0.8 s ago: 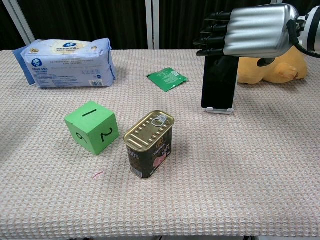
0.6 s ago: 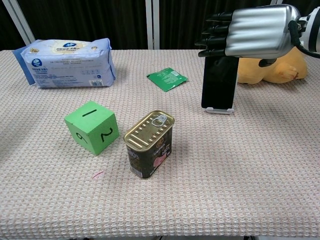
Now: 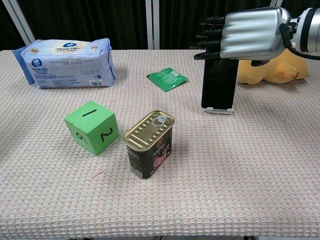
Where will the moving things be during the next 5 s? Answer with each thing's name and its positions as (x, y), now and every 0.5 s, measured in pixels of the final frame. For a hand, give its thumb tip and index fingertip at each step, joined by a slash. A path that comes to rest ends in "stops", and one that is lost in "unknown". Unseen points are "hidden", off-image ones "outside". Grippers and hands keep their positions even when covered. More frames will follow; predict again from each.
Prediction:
black smartphone: (221, 73) (221, 73) (222, 72) (222, 68) (222, 62) (229, 60) (233, 62) (232, 68) (229, 71) (231, 73) (233, 75)
silver five-fingered robot hand: (252, 64)/(194, 58) (254, 61)/(198, 53) (247, 61)/(203, 53) (242, 58)/(204, 50) (242, 53)/(204, 46) (248, 49)/(208, 45) (252, 50)/(212, 48) (250, 57)/(210, 53) (247, 59)/(208, 55) (249, 61)/(210, 57) (251, 63)/(198, 61)

